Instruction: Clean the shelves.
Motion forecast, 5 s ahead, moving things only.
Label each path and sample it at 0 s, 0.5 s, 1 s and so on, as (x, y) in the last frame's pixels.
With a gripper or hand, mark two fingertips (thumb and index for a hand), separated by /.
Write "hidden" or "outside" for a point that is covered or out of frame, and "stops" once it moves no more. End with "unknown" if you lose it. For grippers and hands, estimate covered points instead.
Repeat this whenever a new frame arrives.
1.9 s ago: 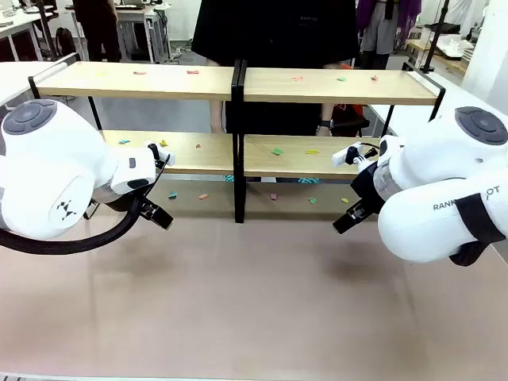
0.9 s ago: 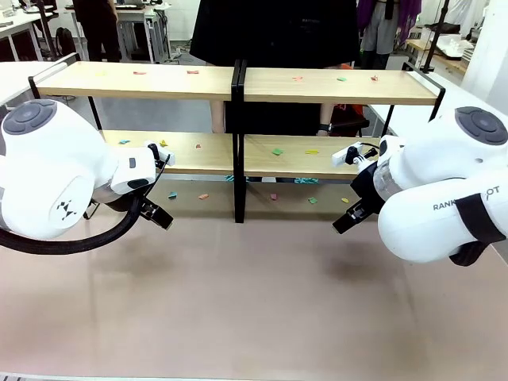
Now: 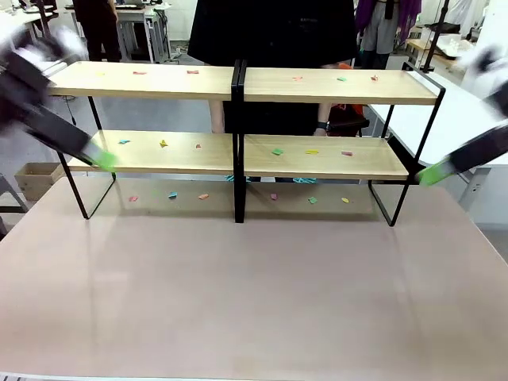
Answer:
turquoise microfiber duster: (304, 176) (304, 176) (292, 173) (314, 67) (349, 15) (382, 32) (381, 29) (377, 26) (373, 23) stops
hand on the right: (310, 161)/(314, 170) (310, 161)/(314, 170) (305, 143)/(306, 152) (319, 55)/(317, 63) (333, 5)/(328, 14) (341, 9)/(335, 17) (340, 4)/(335, 12) (338, 3)/(332, 10) stops
robot's left gripper: (118, 174)/(104, 168) outside outside outside outside outside stops
robot's right gripper: (432, 172)/(411, 180) outside outside outside outside outside outside (501, 27)/(480, 6) (440, 51)/(420, 12) (407, 63)/(401, 4) (388, 52)/outside

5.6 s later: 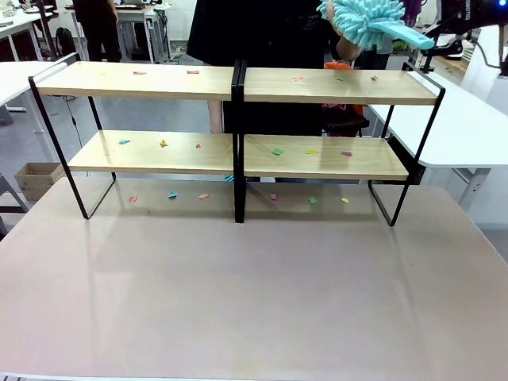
turquoise microfiber duster: (373, 21) (374, 21) (375, 23) (411, 15) (484, 32) (488, 127) (488, 121) (488, 121) (481, 107) (447, 41) (446, 44)
turquoise microfiber duster: (231, 175) (231, 175) (238, 175) (245, 175) (230, 175) (225, 175) (250, 168) (272, 123) (264, 93) (257, 34) (269, 39)
hand on the left: (226, 163)/(221, 170) (226, 163)/(221, 170) (232, 163)/(227, 170) (242, 163)/(237, 171) (228, 166)/(223, 175) (218, 168)/(213, 179) (241, 147)/(237, 156) (244, 105)/(241, 113) (244, 68)/(240, 77) (240, 18)/(240, 30) (260, 15)/(258, 28)
hand on the right: (336, 2)/(329, 9) (335, 3)/(328, 10) (324, 40)/(314, 37) (323, 142)/(327, 152) (323, 163)/(327, 172) (318, 173)/(322, 182) (271, 141)/(268, 151) (282, 114)/(272, 128) (306, 152)/(308, 162) (306, 151)/(308, 161) (310, 152)/(313, 162)
robot's right gripper: (380, 33)/(380, 18) (380, 33)/(379, 20) (379, 31)/(379, 24) (445, 10)/(445, 1) outside outside outside outside outside outside outside

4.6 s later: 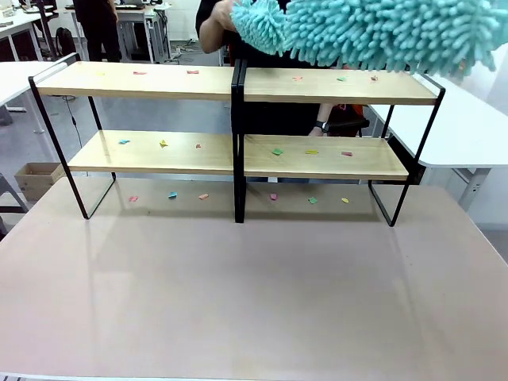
turquoise microfiber duster: (441, 28) (447, 51) (472, 75) (496, 86) (492, 83) (461, 68) (385, 62) (314, 67) (254, 40) (218, 36) (217, 41)
turquoise microfiber duster: (256, 22) (271, 43) (318, 54) (368, 50) (368, 38) (306, 65) (237, 171) (220, 168) (218, 166) (223, 161) (228, 139)
green paper scrap: (341, 79) hidden hidden hidden hidden (371, 204) stops
red paper scrap: (374, 78) hidden hidden hidden hidden (396, 198) stops
hand on the left: (240, 8)/(240, 21) (265, 18)/(262, 30) (305, 29)/(302, 41) (340, 30)/(337, 43) (334, 28)/(331, 41) (273, 71)/(268, 83) (229, 152)/(224, 161) (214, 163)/(209, 172) (214, 163)/(210, 173) (216, 143)/(214, 153) (216, 112)/(220, 125)
hand on the right: (306, 151)/(308, 161) (312, 153)/(315, 163) (320, 154)/(323, 164) (325, 153)/(328, 163) (325, 153)/(328, 163) (317, 154)/(321, 164) (306, 158)/(310, 167) (303, 168)/(306, 177) (303, 169)/(308, 177) (303, 159)/(307, 169) (306, 154)/(309, 164)
robot's right gripper: outside outside outside outside outside outside (467, 70)/(464, 70) (397, 81)/(392, 82) (263, 47)/(255, 46) (225, 48)/(217, 48) (215, 55)/(207, 54)

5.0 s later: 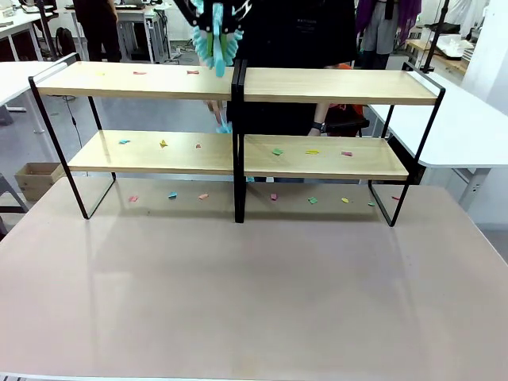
turquoise microfiber duster: (217, 41) (214, 59) (206, 76) (169, 89) (114, 98) (101, 73) (89, 48) (81, 33) hidden (306, 2) (343, 96)
turquoise microfiber duster: (228, 139) (222, 123) (214, 112) (199, 115) (174, 114) (191, 117) (207, 119) (220, 137) (221, 167) (208, 163) (215, 166)
pale yellow paper scrap: (100, 74) (100, 74) (100, 74) (100, 74) hidden hidden hidden (60, 212) stops
pink paper scrap: (140, 73) (140, 73) (140, 73) (140, 73) hidden hidden hidden (67, 281) stops
pink paper scrap: (193, 72) (193, 72) (193, 72) hidden hidden hidden hidden (52, 212) stops
blue paper scrap: (124, 142) (124, 142) (124, 142) (124, 142) (121, 146) (106, 168) (91, 189) (83, 202) stops
yellow paper scrap: (163, 144) (163, 144) (163, 144) (160, 143) (146, 145) (125, 159) (103, 174) (90, 183) stops
small red paper scrap: (198, 146) (198, 146) (197, 146) (194, 146) hidden hidden hidden (71, 196) stops
hand on the left: (216, 112)/(220, 125) (218, 94)/(217, 105) (218, 79)/(213, 88) (208, 75)/(201, 84) (189, 72)/(181, 82) (199, 83)/(190, 92) (208, 95)/(199, 103) (216, 118)/(208, 126) (218, 154)/(213, 163) (208, 167)/(202, 178) (213, 162)/(208, 171)
hand on the right: (306, 154)/(309, 164) (304, 153)/(307, 163) (303, 152)/(306, 162) (302, 153)/(305, 162) (301, 153)/(304, 163) (300, 154)/(304, 163) (300, 154)/(303, 164) (299, 156)/(302, 166) (296, 162)/(300, 170) (296, 179)/(302, 181) (296, 170)/(301, 176)
robot's right gripper: (215, 55)/(207, 54) (209, 71)/(202, 70) (206, 90)/(199, 89) (168, 102)/(160, 101) (98, 122)/(90, 122) (59, 106)/(49, 105) (84, 63)/(75, 61) (134, 19)/(124, 16) outside outside (443, 76)/(436, 67)

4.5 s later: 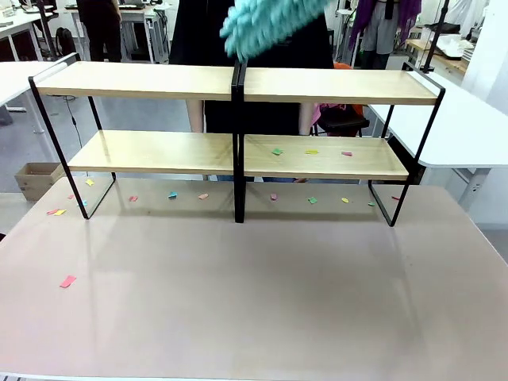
turquoise microfiber duster: (306, 2) (343, 96) (381, 190) (364, 181) (362, 179) (362, 180) (368, 181) (411, 183) (490, 171) (488, 172) (499, 134)
turquoise microfiber duster: (208, 163) (215, 166) (222, 170) (227, 170) (237, 169) (249, 168) (259, 168) (273, 176) (325, 179) (346, 173) (283, 143)
purple paper scrap: (274, 196) (274, 196) (274, 196) (274, 196) (274, 196) (274, 196) (274, 196) (275, 197) hidden hidden (379, 201)
yellow paper scrap: (344, 200) hidden hidden hidden hidden hidden hidden hidden (353, 200) (389, 202) (389, 202)
hand on the left: (208, 167)/(202, 178) (213, 162)/(208, 171) (217, 156)/(213, 165) (223, 148)/(218, 158) (233, 142)/(228, 152) (245, 136)/(240, 146) (257, 130)/(252, 141) (277, 128)/(271, 139) (316, 130)/(310, 141) (317, 130)/(314, 140) (265, 127)/(260, 136)
hand on the right: (296, 179)/(302, 181) (296, 170)/(301, 176) (297, 161)/(300, 171) outside outside outside outside outside (314, 146)/(317, 155) (317, 145)/(320, 155) (312, 150)/(315, 159)
robot's left gripper: outside outside outside outside outside outside outside outside outside (47, 45)/(26, 58) (139, 113)/(115, 112)
robot's right gripper: outside (443, 76)/(436, 67) (427, 228)/(424, 226) (398, 214)/(396, 212) (403, 218)/(401, 216) (403, 218)/(401, 216) (403, 218)/(401, 216) (475, 228)/(473, 226) outside outside outside

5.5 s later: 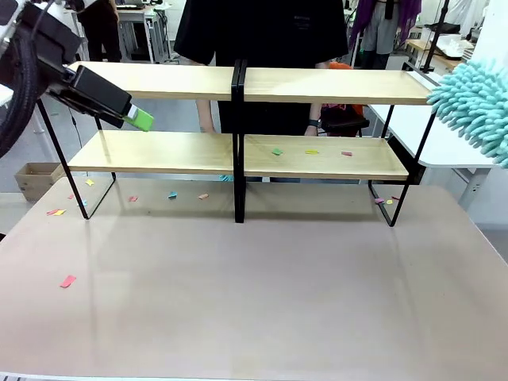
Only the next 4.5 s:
turquoise microfiber duster: (500, 129) (498, 130) (498, 131) (494, 155) (488, 194) (467, 220) (387, 199) (320, 195) (304, 169) (294, 170)
turquoise microfiber duster: (227, 165) (213, 165) (207, 162) (212, 163) (220, 167) (227, 170) (225, 162) (213, 132) (207, 122) (214, 162)
hand on the left: (217, 145)/(213, 155) (212, 162)/(207, 172) (207, 168)/(202, 178) (211, 165)/(207, 175) (219, 158)/(215, 168) (225, 149)/(220, 159) (220, 125)/(216, 137) (204, 91)/(201, 108) (204, 78)/(196, 87) (215, 122)/(206, 124)
hand on the right: (304, 153)/(307, 163) (295, 160)/(299, 169) (296, 169)/(300, 178) (300, 169)/(303, 178) (304, 162)/(308, 171) (309, 156)/(312, 165) (310, 153)/(313, 163) (306, 156)/(309, 166) (305, 155)/(308, 165) (302, 154)/(305, 164)
robot's left gripper: (145, 125)/(121, 122) (156, 135)/(127, 126) (183, 143)/(146, 131) (193, 135)/(153, 124) stops
robot's right gripper: outside outside outside outside outside outside (405, 239)/(401, 236) (337, 217)/(333, 215) (317, 194)/(312, 191) (303, 195)/(298, 193)

